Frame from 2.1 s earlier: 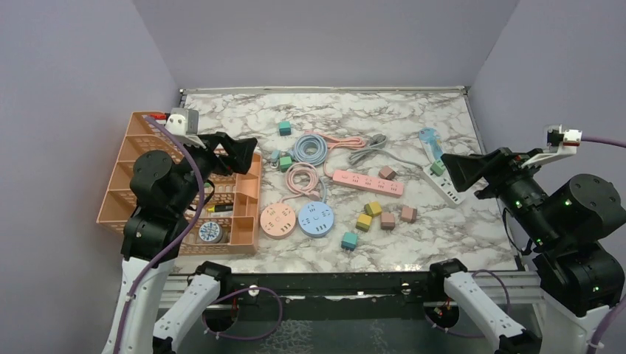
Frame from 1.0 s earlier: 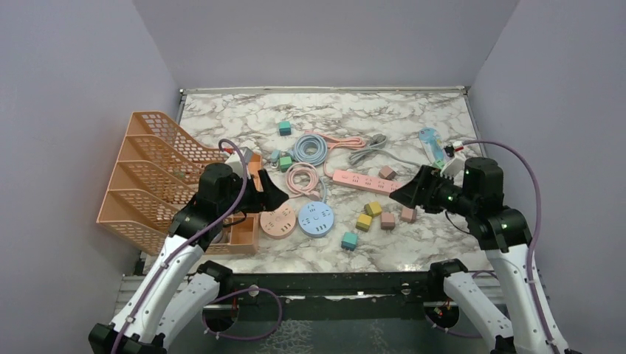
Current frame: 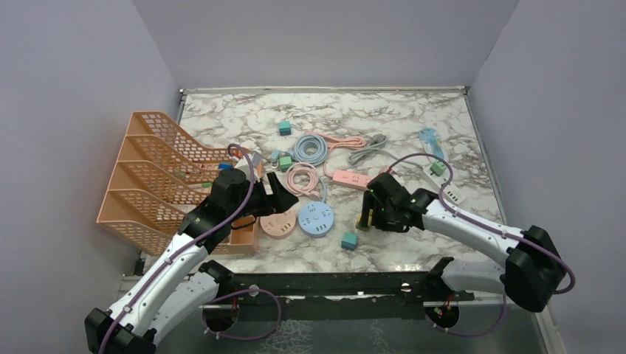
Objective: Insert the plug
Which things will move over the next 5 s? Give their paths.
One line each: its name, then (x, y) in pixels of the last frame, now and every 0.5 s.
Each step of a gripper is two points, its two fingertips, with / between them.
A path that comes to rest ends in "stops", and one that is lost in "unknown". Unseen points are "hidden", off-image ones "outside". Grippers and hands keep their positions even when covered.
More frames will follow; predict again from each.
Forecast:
yellow plug: (364, 222) (363, 222) (353, 214) (332, 192) (316, 201) (308, 201) hidden hidden hidden hidden hidden
robot's left gripper: (279, 200)/(298, 198) (280, 201)/(298, 199) (281, 203)/(299, 202) (294, 188)/(311, 186) (302, 196)/(318, 192) (305, 202)/(314, 199) (289, 199)/(295, 197) (270, 198)/(277, 195) (274, 207)/(280, 203) (277, 210)/(283, 207) (278, 209)/(285, 205)
robot's right gripper: (361, 223)/(383, 227) (354, 220)/(372, 224) (350, 208)/(362, 210) (327, 197)/(335, 189) (313, 209)/(317, 198) (305, 208)/(308, 197) (308, 204)/(320, 184) (327, 206)/(344, 200) (335, 209)/(353, 210) stops

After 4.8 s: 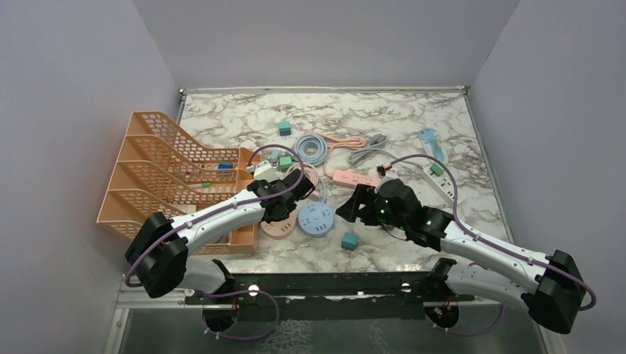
robot's left gripper: (278, 209)/(284, 205) (279, 209)/(285, 205) (280, 208)/(287, 205) (282, 209)/(288, 205) (282, 209)/(288, 205) (281, 209)/(288, 206) (284, 212)/(291, 209) (285, 212)/(291, 209) (287, 213)/(306, 204) (276, 206)/(297, 197) (282, 213)/(299, 206)

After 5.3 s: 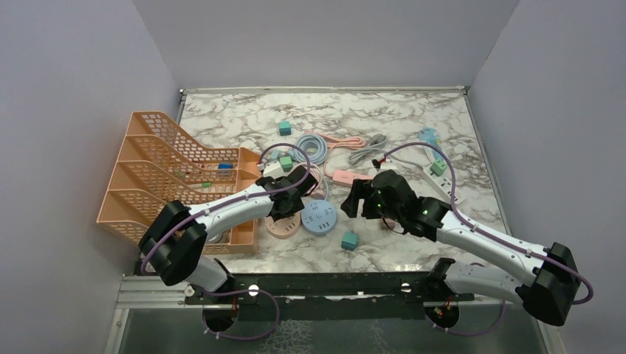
teal plug: (349, 241) (349, 241) (349, 241) (349, 241) (349, 241) hidden hidden hidden (333, 205) (335, 204) (329, 202)
robot's left gripper: (282, 212)/(294, 207) (283, 210)/(292, 207) (286, 205)/(294, 203) (286, 205)/(293, 203) (282, 179)/(306, 173) (288, 173)/(313, 172) (291, 178)/(314, 179) (295, 181)/(318, 181) (321, 191)/(340, 194) (327, 207)/(337, 209) (323, 203)/(329, 204)
robot's right gripper: (343, 205)/(364, 204) (343, 207)/(364, 206) (343, 207)/(364, 206) (343, 207)/(364, 207) (345, 220)/(367, 219) (345, 234)/(368, 235) (346, 240)/(363, 243) (339, 225)/(351, 223) (326, 211)/(333, 199) (325, 211)/(331, 196) (321, 216)/(331, 191)

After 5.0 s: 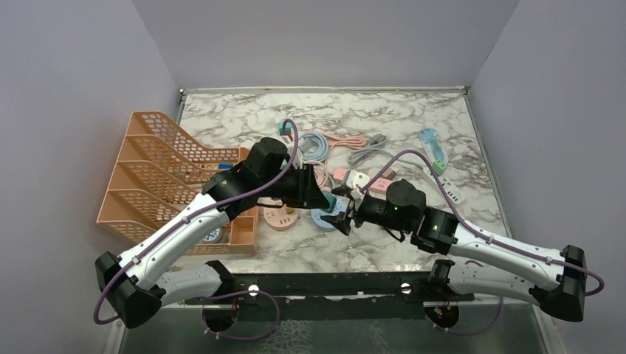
teal plug: (329, 202) hidden hidden (267, 213) (270, 212) stops
robot's left gripper: (322, 203)/(328, 204) (281, 195)/(289, 194) (265, 209)/(273, 207) stops
robot's right gripper: (321, 216)/(331, 191) (337, 208)/(353, 193) (349, 209)/(367, 207) (348, 210)/(366, 210) (352, 210)/(369, 210) (353, 211)/(370, 211) stops

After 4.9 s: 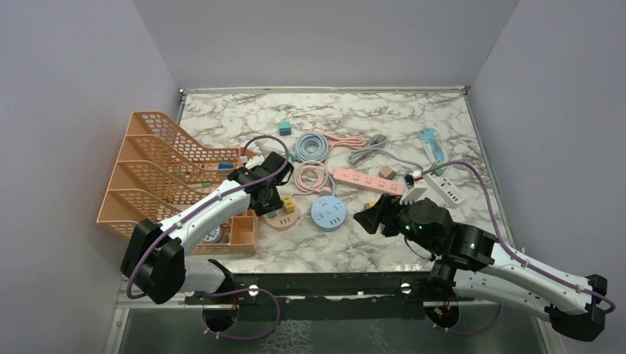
robot's left gripper: (267, 211)/(275, 208) (268, 213)/(275, 209) (269, 214)/(276, 211) (269, 213)/(277, 211) (266, 196)/(285, 190) (273, 180)/(297, 178) (293, 173)/(317, 176) (297, 187)/(317, 186) (305, 189)/(326, 186) (321, 197)/(339, 196) (329, 194)/(345, 194)
robot's right gripper: (356, 214)/(373, 213) (356, 214)/(373, 213) (357, 213)/(374, 213) (358, 215)/(375, 215) (362, 213)/(381, 214) (362, 206)/(386, 209) (364, 206)/(390, 207) (366, 208)/(380, 206) (364, 206)/(376, 204) (348, 190)/(359, 192) (343, 182)/(351, 190)

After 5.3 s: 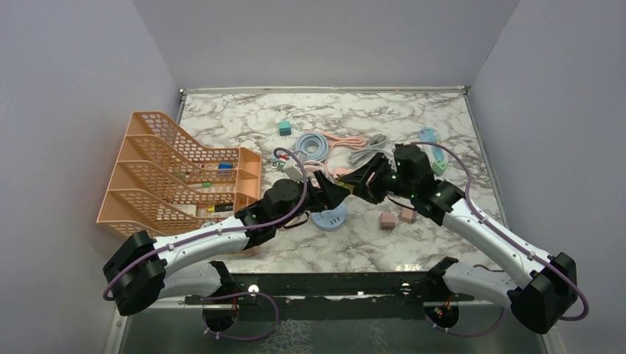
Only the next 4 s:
yellow plug: (345, 186) (344, 184) (344, 180) (345, 169) (348, 158) (349, 150) (346, 170) (352, 191) (346, 205)
robot's left gripper: (332, 191)/(348, 190) (335, 186)/(346, 184) (338, 179)/(344, 178) (338, 177)/(343, 176) (344, 157)/(347, 154) (343, 155)/(346, 152) (320, 165)/(339, 161) (290, 173)/(318, 176) (263, 175)/(290, 173)
robot's right gripper: (343, 179)/(349, 189) (342, 175)/(347, 185) (339, 175)/(345, 187) (346, 167)/(354, 185) (352, 161)/(352, 168) (346, 158)/(345, 160) (344, 176)/(345, 175) (355, 199)/(359, 198) (351, 208)/(357, 207)

